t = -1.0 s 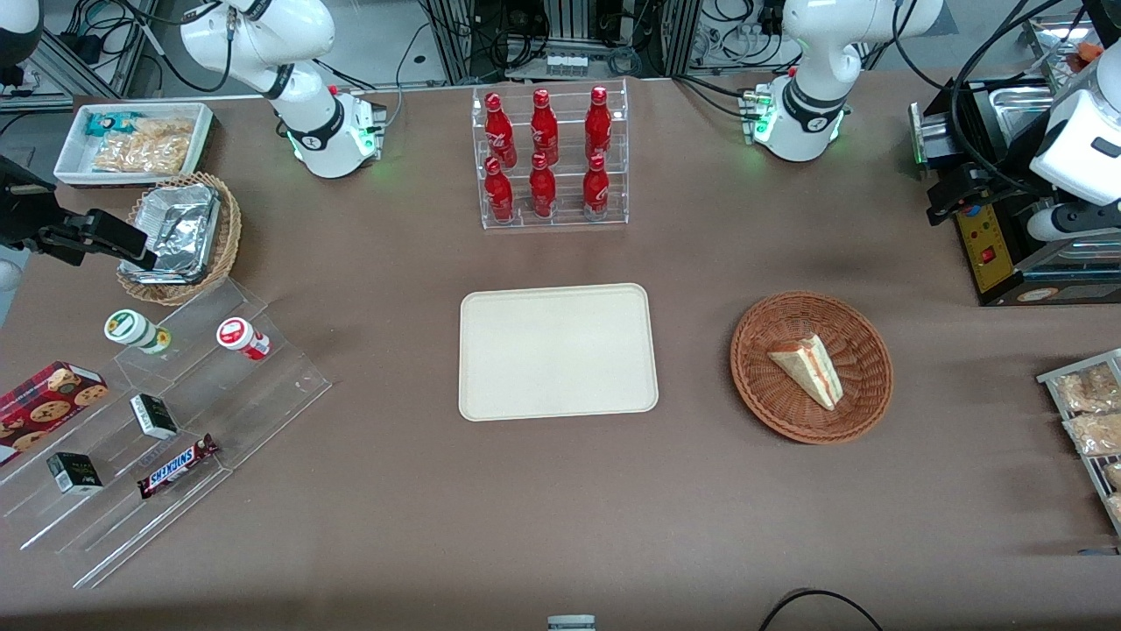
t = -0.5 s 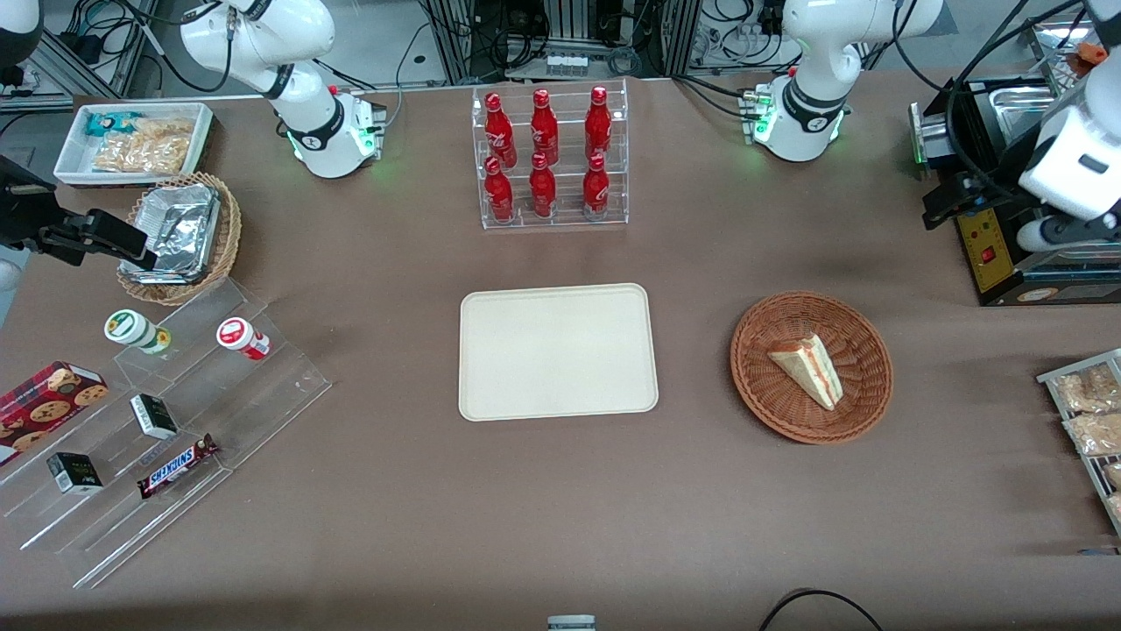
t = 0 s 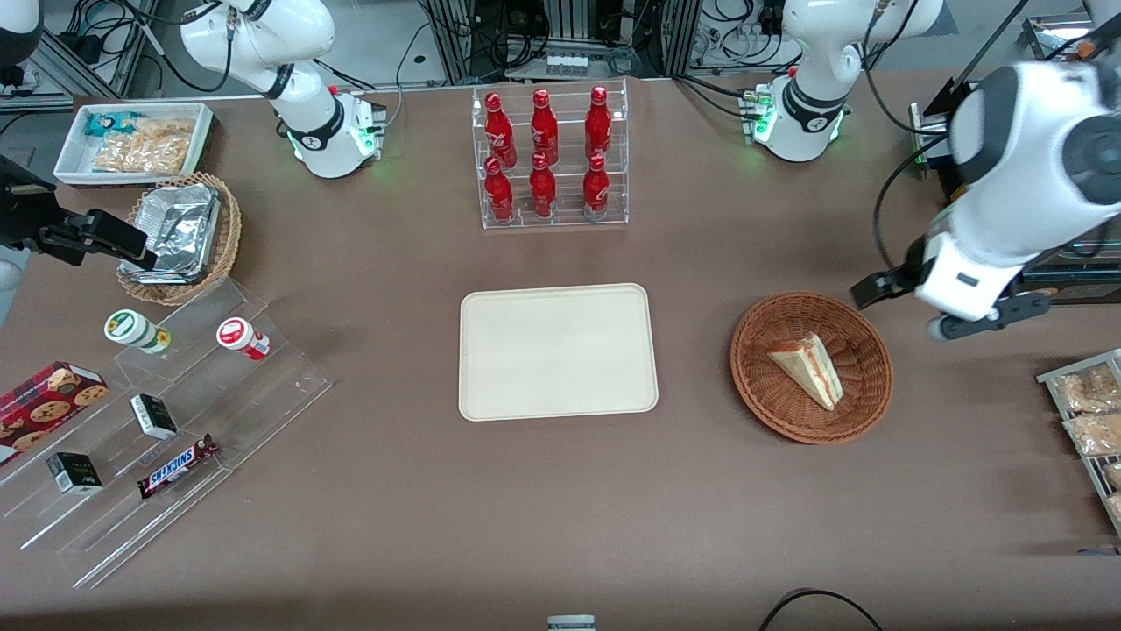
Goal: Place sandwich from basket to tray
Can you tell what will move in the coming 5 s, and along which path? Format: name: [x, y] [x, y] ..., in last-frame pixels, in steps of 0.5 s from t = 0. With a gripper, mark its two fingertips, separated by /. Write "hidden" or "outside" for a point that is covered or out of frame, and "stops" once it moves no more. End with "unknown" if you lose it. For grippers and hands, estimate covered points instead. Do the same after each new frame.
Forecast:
wrapped triangular sandwich: [809, 370] [809, 370] [809, 370] [809, 370] [813, 368] [820, 357] [717, 357] [593, 366] [564, 358] [554, 353] [554, 352]
gripper: [860, 304]/[917, 286] [812, 344]/[853, 318] [797, 362]/[831, 331] [787, 361]/[820, 332] [794, 364]/[809, 351] [828, 340]/[837, 332] [697, 320]/[706, 317] [579, 334]/[587, 333] [552, 324]/[559, 324] [547, 330]/[564, 329] [527, 328]/[575, 325]

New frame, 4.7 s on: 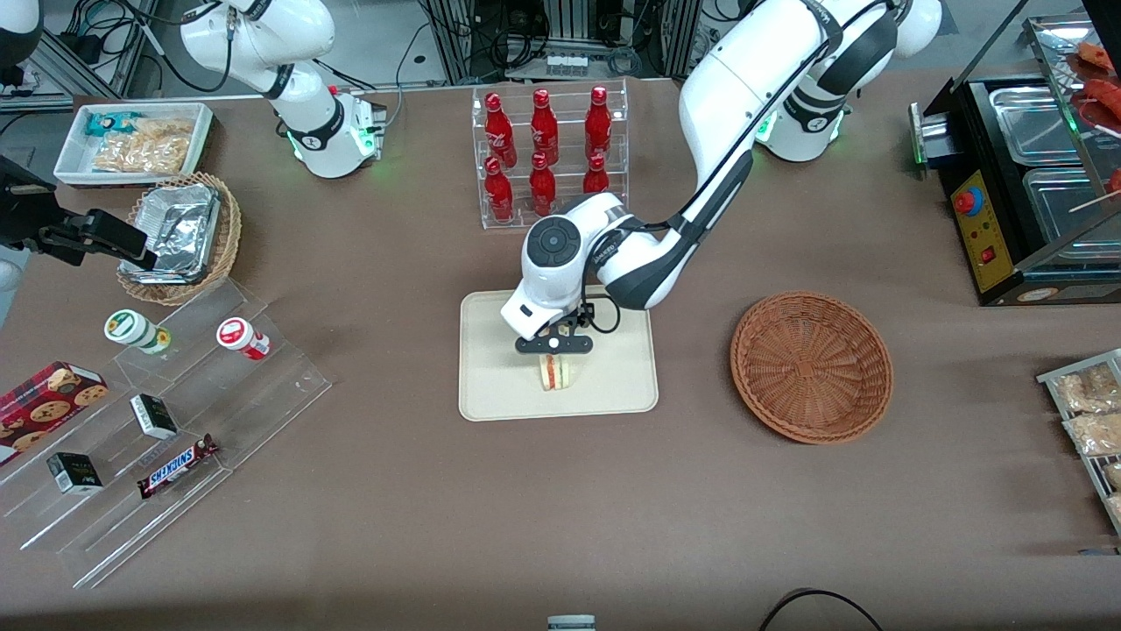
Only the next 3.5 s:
gripper: [538, 330]/[569, 330] [547, 324]/[599, 314] [686, 329]/[737, 297] [818, 294]/[877, 264] [901, 265]/[965, 241] [933, 236]/[1001, 223] [936, 232]/[1007, 222] [943, 231]/[1015, 223]

